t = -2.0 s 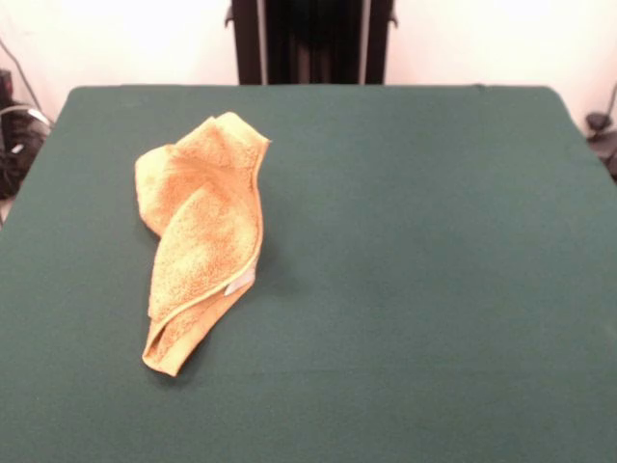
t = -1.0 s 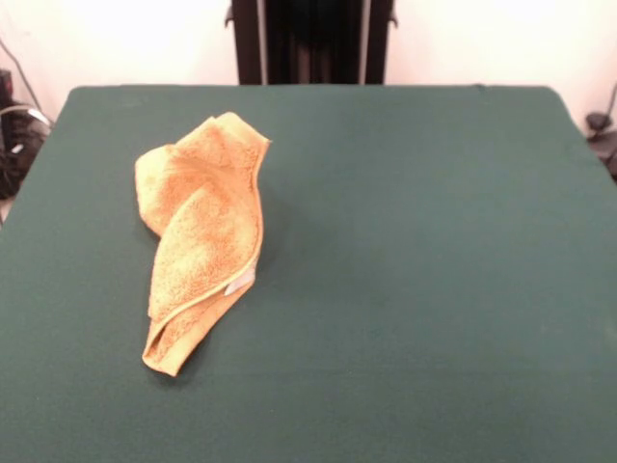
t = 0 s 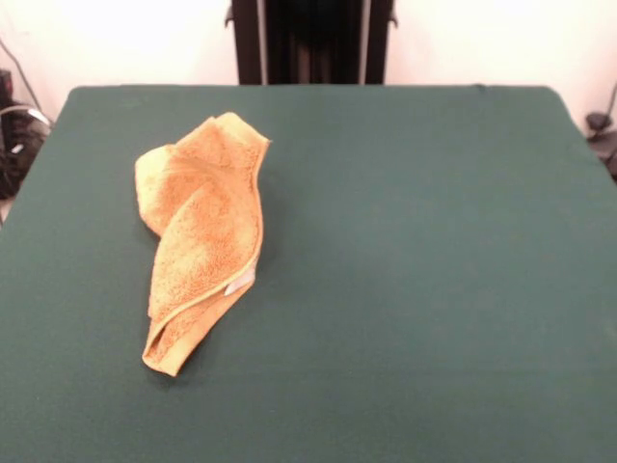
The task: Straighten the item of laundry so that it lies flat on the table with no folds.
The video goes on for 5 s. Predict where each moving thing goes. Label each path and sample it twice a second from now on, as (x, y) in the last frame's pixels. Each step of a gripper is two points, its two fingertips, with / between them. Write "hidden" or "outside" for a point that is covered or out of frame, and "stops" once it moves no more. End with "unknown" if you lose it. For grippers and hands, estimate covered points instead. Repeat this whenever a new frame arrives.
gripper: outside (202, 4)/(150, 8) (228, 55)/(182, 60) (245, 83)/(202, 89) (258, 96)/(217, 102) (264, 99)/(224, 105) (263, 99)/(223, 106) (249, 103)/(207, 110) (255, 109)/(213, 115) (270, 110)/(229, 116) (266, 112)/(225, 118)

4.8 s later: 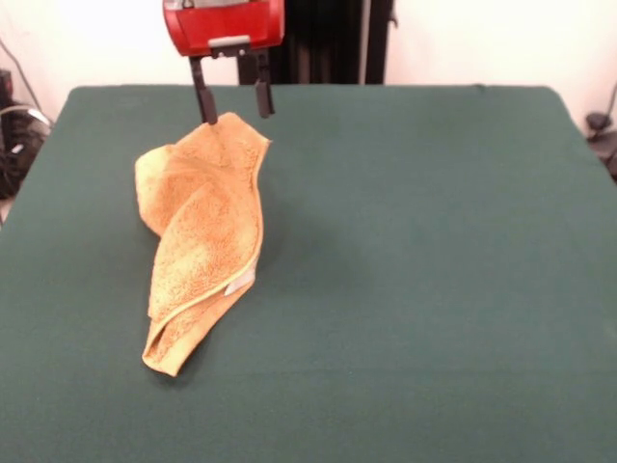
orange towel: (201, 230) (201, 230) (204, 230) (204, 230) (216, 222) (241, 207) (281, 184) (305, 171) (379, 178) (483, 172) (506, 177)
gripper: (269, 110)/(227, 116) (266, 115)/(225, 121) (269, 123)/(234, 128) (252, 129)/(252, 129) (259, 124)/(259, 124) (299, 79)/(299, 79) (356, 45)/(356, 45) (372, 41)/(372, 41) (438, 10)/(438, 10) outside outside

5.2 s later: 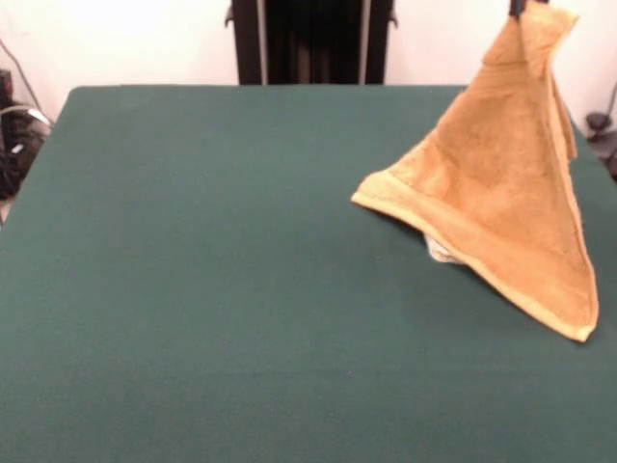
orange towel: (502, 181) (469, 173) (365, 141) (226, 127) (180, 112) (138, 83) (93, 68) (58, 64) (64, 63) (67, 63) (59, 64)
gripper: (540, 1)/(540, 1) (494, 4)/(494, 4) outside outside outside outside outside outside outside outside outside

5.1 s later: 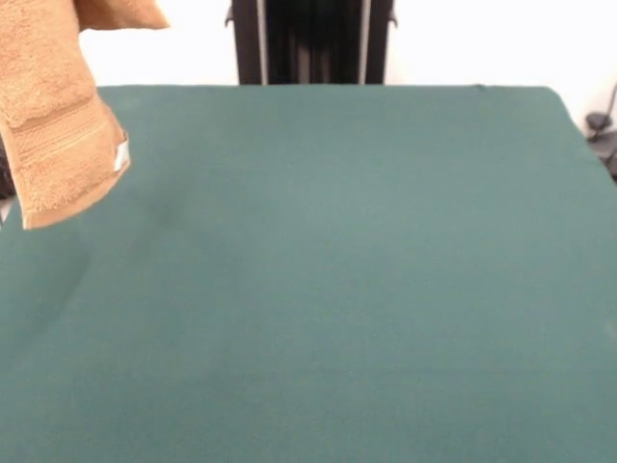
orange towel: (55, 65) (52, 67) (33, 69) (21, 92) (19, 115) (42, 128) (98, 130) (134, 135) (154, 142) (188, 127) (234, 111)

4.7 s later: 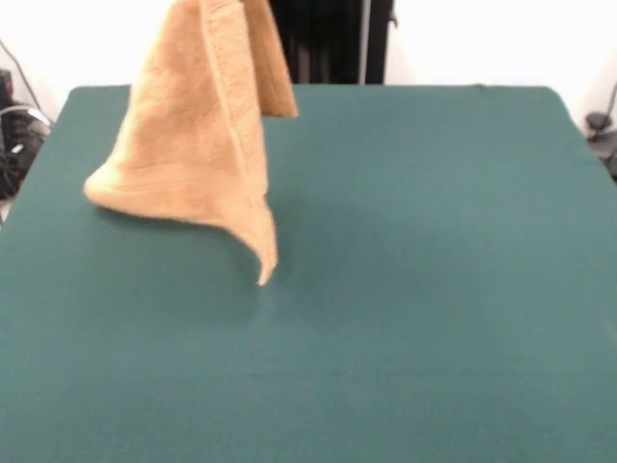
orange towel: (201, 120) (249, 108) (236, 104) (197, 77) (105, 55) (58, 56) (40, 71) (46, 88) (46, 107) (41, 121) (52, 124)

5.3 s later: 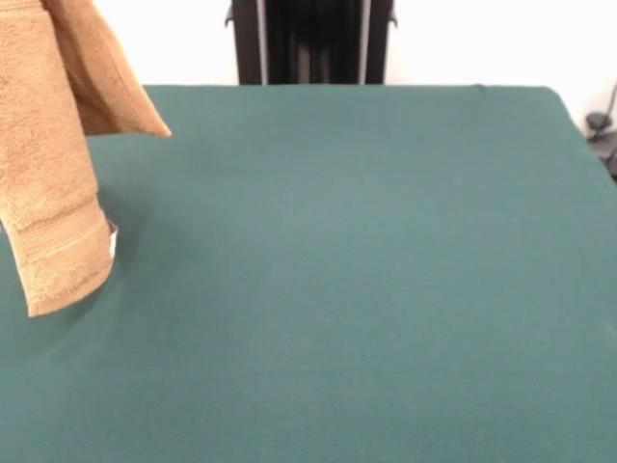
orange towel: (59, 126) (60, 124) (75, 122) (109, 121) (134, 125) (152, 140) (175, 195) (211, 231) stops

